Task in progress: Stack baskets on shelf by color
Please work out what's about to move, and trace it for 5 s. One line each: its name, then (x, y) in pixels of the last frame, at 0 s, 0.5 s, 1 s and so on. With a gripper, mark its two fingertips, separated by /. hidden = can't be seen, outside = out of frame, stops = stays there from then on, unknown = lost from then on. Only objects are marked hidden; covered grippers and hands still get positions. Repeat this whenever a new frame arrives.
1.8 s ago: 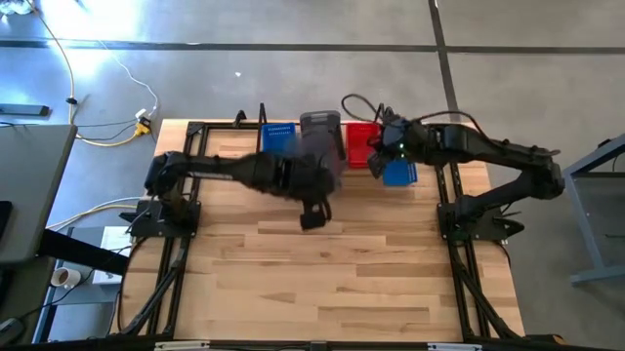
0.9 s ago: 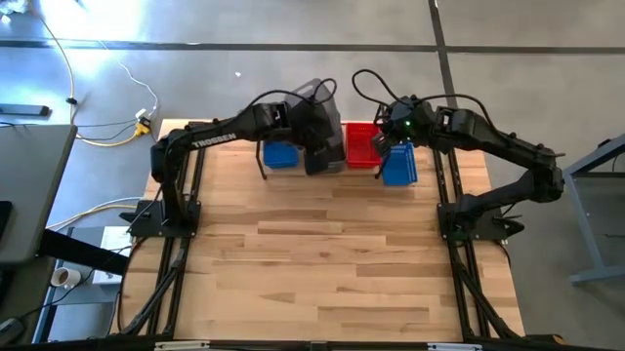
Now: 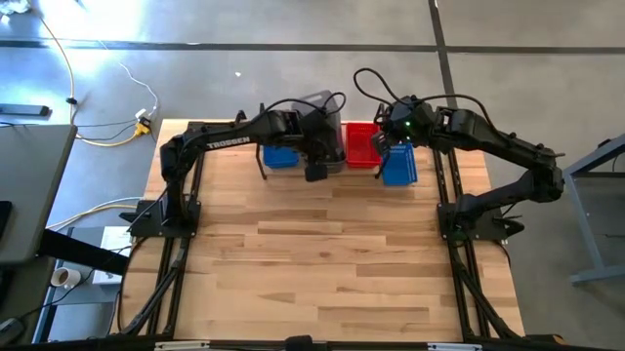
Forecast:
translucent gray container: (316, 123) (316, 127) (317, 131) (318, 135) stops
robot's left gripper: (326, 153)/(326, 153) (323, 155)/(323, 155) (322, 159)/(322, 159) (325, 155)/(326, 159) (328, 152)/(329, 160) (319, 146)/(320, 154) (311, 156)/(313, 163) (311, 161)/(312, 169) (311, 163)/(312, 171) (300, 168)/(301, 175) (284, 164)/(287, 171)
robot's right gripper: (380, 126)/(387, 122) (380, 126)/(387, 122) (380, 126)/(387, 122) (381, 127)/(387, 123) (381, 128)/(388, 124) (386, 142)/(392, 138) (406, 160)/(411, 155) (411, 166)/(417, 163) (412, 164)/(418, 163) (412, 166)/(418, 166) (410, 168)/(416, 168)

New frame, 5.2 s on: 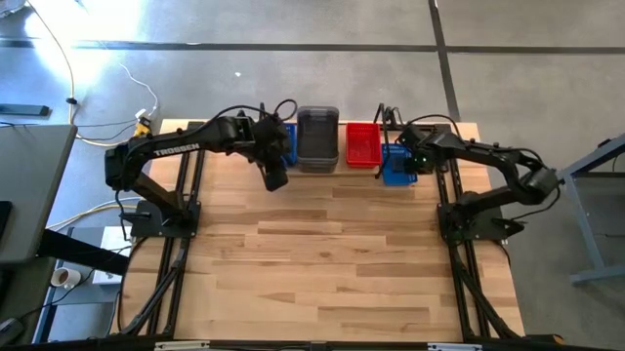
blue plastic basket: (398, 165) (400, 164) (407, 168) (404, 186) (388, 199) (361, 201) (333, 202) (316, 197) (309, 187) (306, 182) (305, 181)
robot's left gripper: (283, 163)/(285, 170) (285, 163)/(286, 170) (291, 172)/(292, 179) (294, 196)/(295, 204) (297, 216)/(298, 225) (303, 221)/(303, 230) (303, 218)/(303, 227) (304, 217)/(304, 226) (305, 212)/(305, 221) (306, 201)/(306, 210) (303, 204)/(303, 205)
robot's right gripper: (408, 171)/(414, 171) (413, 172)/(413, 172) (421, 178)/(421, 178) (417, 196)/(417, 196) (401, 209)/(401, 209) (369, 214)/(369, 214) (346, 208)/(346, 208) (334, 203)/(334, 203) (327, 190)/(327, 190) (319, 191)/(319, 191) (319, 190)/(319, 190)

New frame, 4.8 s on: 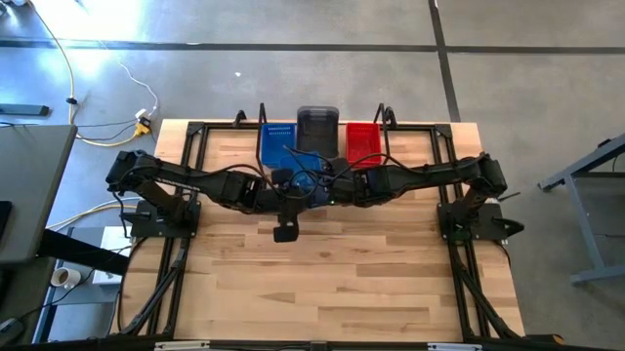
blue plastic basket: (305, 181) (307, 181) (301, 176) (290, 150) (275, 129) (279, 135) (284, 137) (281, 138) stops
robot's left gripper: (303, 201)/(304, 207) (303, 205)/(303, 206) (294, 200)/(294, 200) (287, 174)/(287, 174) (274, 150)/(274, 150) (276, 153)/(276, 153) (280, 156)/(280, 156) (277, 155)/(277, 155) stops
robot's right gripper: (319, 190)/(319, 190) (318, 191)/(320, 191) (320, 182)/(326, 181) (342, 155)/(348, 154) (373, 121)/(379, 118) (380, 111)/(386, 108) stops

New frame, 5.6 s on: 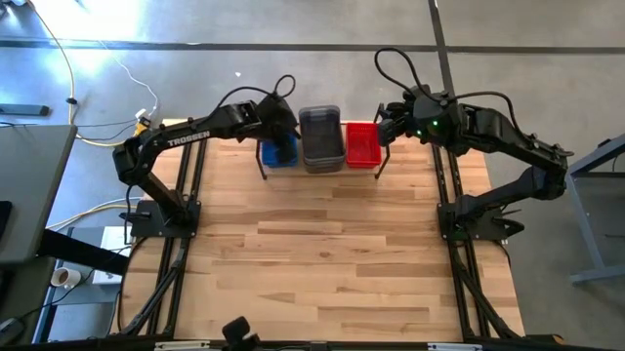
robot's left gripper: (289, 133)/(292, 139) (288, 130)/(293, 135) (290, 128)/(294, 131) (288, 123)/(291, 125) (293, 119)/(293, 119) (298, 115)/(298, 115) (301, 119)/(301, 119) (311, 106)/(311, 106) (295, 123)/(295, 123) (299, 143)/(299, 143) (279, 160)/(279, 160)
robot's right gripper: (380, 111)/(386, 108) (380, 110)/(386, 107) (380, 111)/(386, 107) (380, 111)/(386, 107) (380, 111)/(386, 107) (380, 111)/(386, 107) (380, 111)/(386, 107) (380, 111)/(386, 107) (377, 114)/(383, 110) (379, 121)/(385, 117) (370, 149)/(376, 145)

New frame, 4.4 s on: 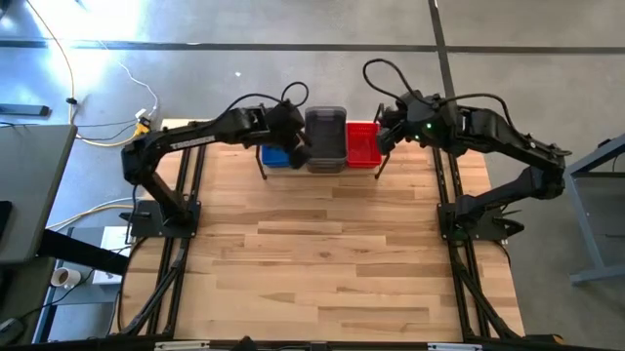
robot's left gripper: (298, 139)/(298, 139) (283, 156)/(283, 156) (261, 179)/(261, 179) (245, 196)/(245, 196) (239, 201)/(239, 202) (244, 215)/(244, 215) stops
robot's right gripper: (378, 118)/(384, 114) (374, 143)/(379, 140) (352, 167)/(357, 163) (345, 165)/(349, 161) (347, 167)/(351, 162) (368, 168)/(372, 163) (391, 165)/(394, 159) (399, 188)/(400, 182) (395, 200)/(395, 194) stops

